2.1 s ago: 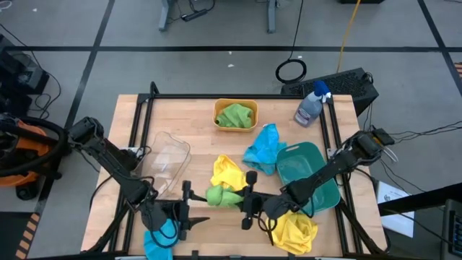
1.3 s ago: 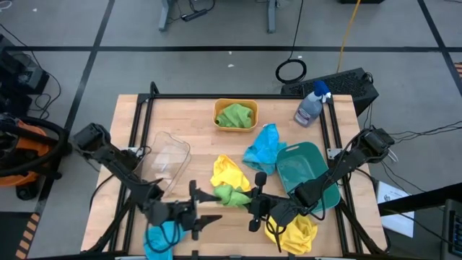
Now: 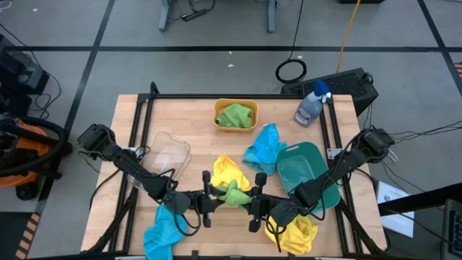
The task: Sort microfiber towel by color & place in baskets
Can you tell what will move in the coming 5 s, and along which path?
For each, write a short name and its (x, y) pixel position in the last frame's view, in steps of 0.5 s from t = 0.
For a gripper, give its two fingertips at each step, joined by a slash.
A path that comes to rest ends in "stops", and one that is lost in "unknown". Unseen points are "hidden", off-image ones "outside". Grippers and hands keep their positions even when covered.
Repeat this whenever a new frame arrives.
green microfiber towel: (234, 195) (233, 195) (234, 192) (235, 189) (233, 191) (231, 192) (230, 192) (231, 178) (234, 140) (232, 114) (232, 114)
robot's left gripper: (231, 195)/(231, 199) (231, 196)/(231, 197) (228, 191)/(229, 193) (229, 188)/(230, 190) (231, 193)/(231, 195) (232, 196)/(231, 198) (231, 196)/(231, 201) (214, 181)/(218, 197) (205, 164)/(210, 179) (215, 161)/(215, 177) (217, 153)/(217, 168)
robot's right gripper: (233, 198)/(234, 193) (236, 204)/(238, 189) (248, 208)/(253, 193) (245, 204)/(250, 190) (234, 200)/(238, 185) (229, 200)/(231, 190) (230, 195)/(230, 194) (233, 189)/(234, 188) (241, 134)/(242, 132) (233, 110)/(234, 109) (234, 113)/(235, 112)

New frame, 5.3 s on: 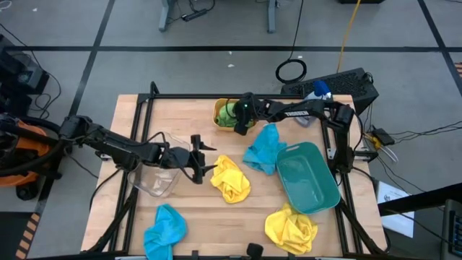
robot's right gripper: (234, 115)/(235, 113) (235, 116)/(239, 106) (235, 114)/(237, 107) (238, 118)/(242, 107) (226, 114)/(228, 110) (229, 118)/(229, 118) (229, 107)/(229, 107) (229, 116)/(230, 115) (228, 110)/(232, 103) (231, 115)/(231, 115) (232, 109)/(234, 106)

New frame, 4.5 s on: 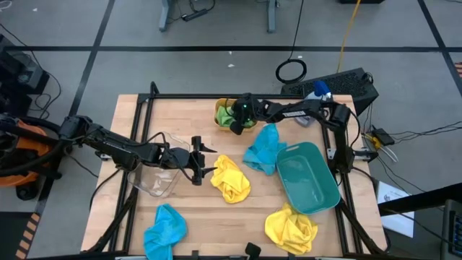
robot's right gripper: (231, 115)/(231, 115) (232, 109)/(234, 106) (233, 116)/(233, 116) (233, 110)/(233, 110) (235, 109)/(235, 109) (235, 116)/(236, 114) (236, 107)/(240, 100) (230, 117)/(231, 116) (230, 116)/(230, 116) (238, 109)/(238, 109) (239, 106)/(239, 106)

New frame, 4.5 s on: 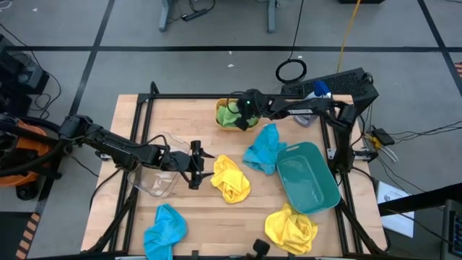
small yellow microfiber towel: (230, 179) (230, 179) (230, 179) (230, 179) (230, 179) (230, 179) (229, 179) (229, 179) (231, 185) (233, 189) (229, 186)
robot's left gripper: (215, 158)/(214, 173) (215, 158)/(214, 173) (215, 159)/(214, 174) (213, 173)/(212, 189) (210, 183)/(207, 199) (210, 180)/(208, 196) (210, 180)/(208, 196) (210, 180)/(208, 196) (211, 181)/(209, 197) (215, 185)/(213, 201) (216, 186)/(214, 202)
robot's right gripper: (238, 109)/(238, 109) (239, 106)/(239, 106) (239, 132)/(239, 132) (241, 177)/(241, 177) (240, 207)/(242, 196) (231, 198)/(235, 181) (233, 182)/(234, 175) (234, 182)/(234, 182) (237, 199)/(237, 197) (240, 213)/(241, 198) (232, 207)/(234, 193)

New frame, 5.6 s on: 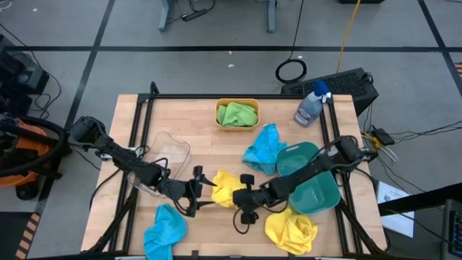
small yellow microfiber towel: (229, 189) (228, 191) (222, 196) (221, 194) (231, 189) (259, 170) (280, 162) (293, 165) (297, 168) stops
robot's left gripper: (217, 187)/(214, 203) (219, 198)/(214, 215) (213, 195)/(211, 212) (211, 185)/(212, 201) (208, 192)/(208, 207) (208, 198)/(206, 212) (215, 204)/(209, 219) stops
robot's right gripper: (234, 200)/(234, 199) (233, 193)/(233, 193) (226, 199)/(226, 198) (224, 198)/(224, 198) (231, 194)/(231, 193) (264, 178)/(264, 177) (296, 165)/(296, 165) (303, 172)/(303, 172) (289, 174)/(289, 173) (293, 170)/(293, 169) (294, 173)/(296, 168)

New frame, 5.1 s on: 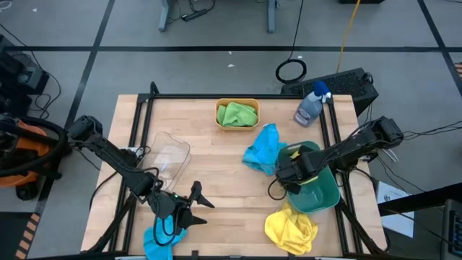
large yellow microfiber towel: (291, 230) (291, 230) (291, 230) (291, 230) (292, 229) (292, 228) (292, 228) (291, 227) (287, 227) (272, 220) (249, 206)
robot's left gripper: (214, 207)/(207, 222) (214, 207)/(207, 221) (214, 207)/(207, 222) (214, 207)/(208, 224) (215, 214)/(208, 232) (216, 218)/(210, 235) (216, 218)/(210, 236) (216, 218)/(210, 236) (216, 218)/(210, 236) (217, 217)/(211, 235) (224, 213)/(218, 231)
robot's right gripper: (294, 173)/(296, 167) (295, 179)/(300, 171) (283, 208)/(285, 200) (284, 238)/(285, 225) (289, 244)/(288, 229) (289, 242)/(288, 228) (288, 243)/(287, 228) (286, 243)/(283, 228) (283, 238)/(282, 237) (269, 235)/(269, 235) (250, 210)/(250, 210)

